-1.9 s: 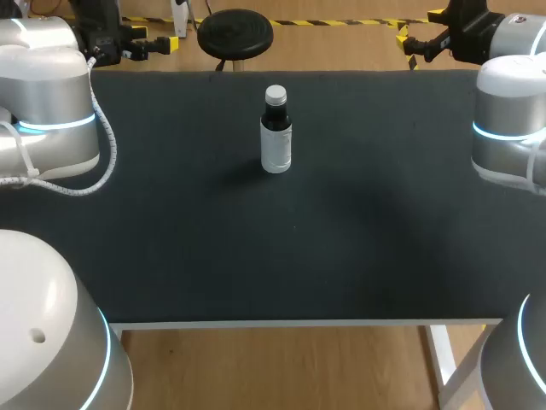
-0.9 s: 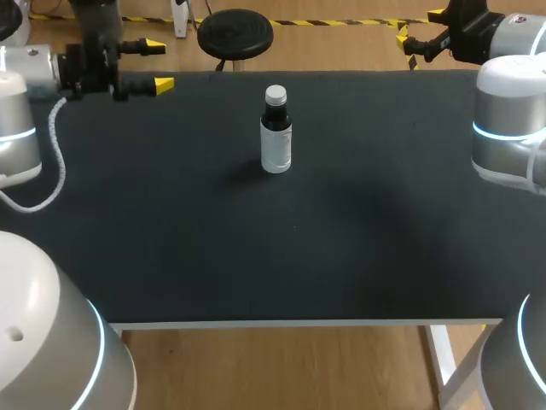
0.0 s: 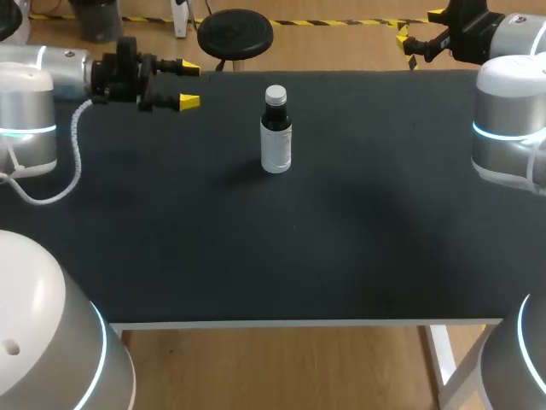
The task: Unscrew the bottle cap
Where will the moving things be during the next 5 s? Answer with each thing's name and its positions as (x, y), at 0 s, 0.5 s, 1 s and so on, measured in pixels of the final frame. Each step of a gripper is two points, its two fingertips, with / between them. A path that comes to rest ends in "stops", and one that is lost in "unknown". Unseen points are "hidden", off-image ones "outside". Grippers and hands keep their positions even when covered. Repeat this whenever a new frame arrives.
robot's left gripper: (199, 71)/(198, 97) (224, 76)/(222, 101) (226, 75)/(226, 100) (239, 83)/(236, 108) (254, 90)/(248, 115) (263, 93)/(257, 118) (273, 93)/(269, 118) (280, 93)/(275, 119) (283, 96)/(278, 121) stops

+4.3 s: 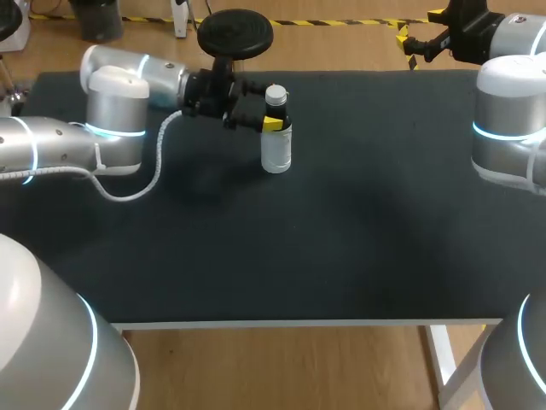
robot's right gripper: (397, 38)/(425, 16) (397, 38)/(425, 16) (397, 38)/(425, 16) (397, 38)/(425, 16) (397, 38)/(425, 16) (383, 46)/(406, 21) (375, 57)/(385, 28) (371, 60)/(376, 32) (364, 62)/(363, 34) (340, 68)/(335, 44) (311, 82)/(308, 58)

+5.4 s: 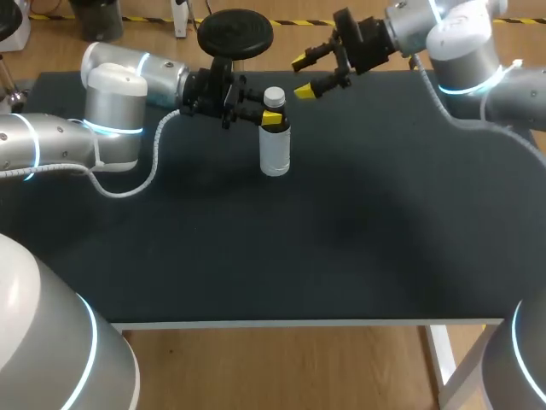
robot's right gripper: (294, 94)/(291, 70) (287, 97)/(283, 72) (281, 101)/(276, 77) (278, 107)/(273, 83) (273, 111)/(269, 87) (272, 105)/(271, 94) (274, 107)/(270, 95) (272, 105)/(264, 94) (275, 103)/(264, 93) (278, 103)/(266, 93) (281, 102)/(267, 93)

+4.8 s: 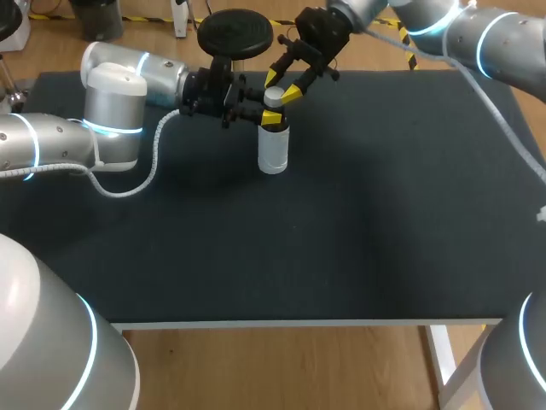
robot's right gripper: (280, 102)/(267, 93) (282, 101)/(267, 93) (294, 102)/(262, 88) (291, 92)/(265, 84) (292, 89)/(273, 81) (293, 92)/(278, 81) (285, 101)/(274, 81) (281, 106)/(272, 78) (285, 109)/(275, 82) (279, 109)/(270, 83) (280, 108)/(271, 84)

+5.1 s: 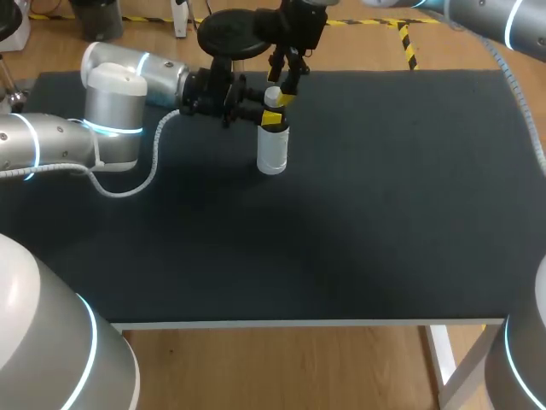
robot's right gripper: (280, 107)/(271, 86) (279, 104)/(274, 93) (282, 105)/(273, 95) (282, 104)/(268, 96) (284, 103)/(268, 97) (287, 103)/(267, 98) (290, 101)/(261, 84) (280, 102)/(268, 79) (279, 110)/(272, 86) (279, 106)/(273, 88) (281, 105)/(275, 94)

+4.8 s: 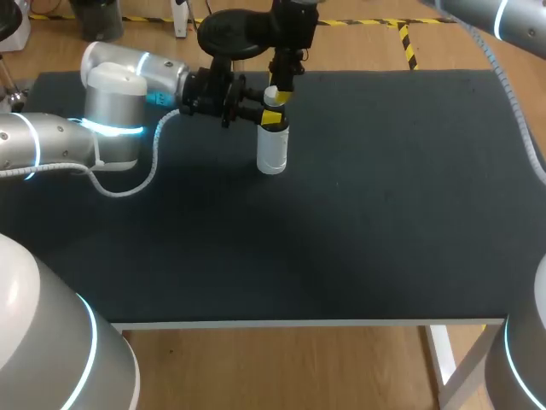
robot's right gripper: (278, 104)/(274, 93) (281, 104)/(272, 95) (285, 105)/(270, 96) (286, 102)/(270, 95) (286, 100)/(269, 96) (282, 91)/(273, 89) (285, 89)/(263, 79) (284, 95)/(264, 77) (276, 94)/(269, 73) (278, 100)/(272, 75) (278, 107)/(272, 82)

